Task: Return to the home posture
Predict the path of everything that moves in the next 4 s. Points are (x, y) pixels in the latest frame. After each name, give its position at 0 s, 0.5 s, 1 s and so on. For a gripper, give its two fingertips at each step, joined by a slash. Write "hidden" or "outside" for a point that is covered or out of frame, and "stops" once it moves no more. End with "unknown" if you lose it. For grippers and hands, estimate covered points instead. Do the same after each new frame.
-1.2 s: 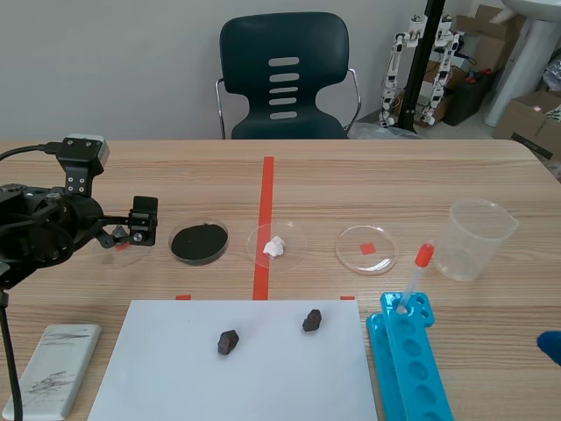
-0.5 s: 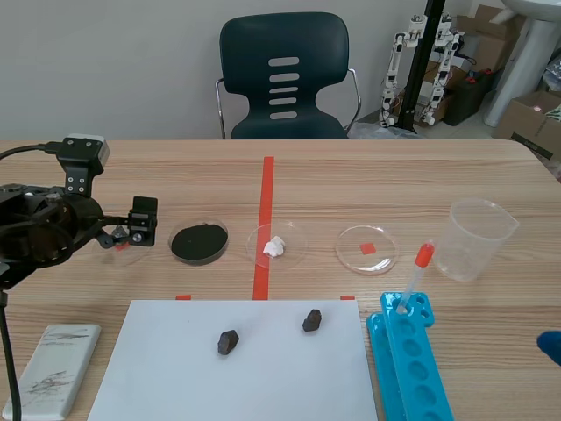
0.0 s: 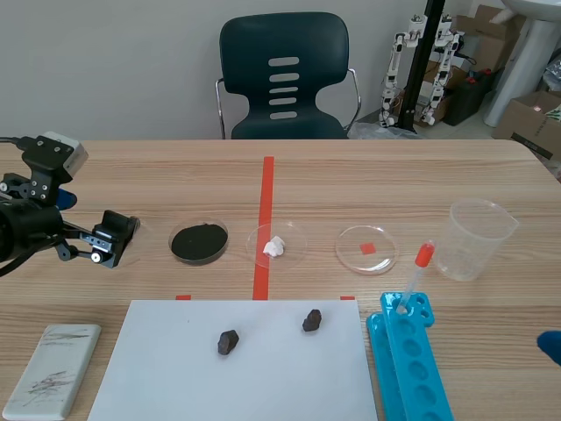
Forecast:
robot's left gripper: (75, 202)/(131, 221) (33, 247)/(89, 295) outside outside outside stops

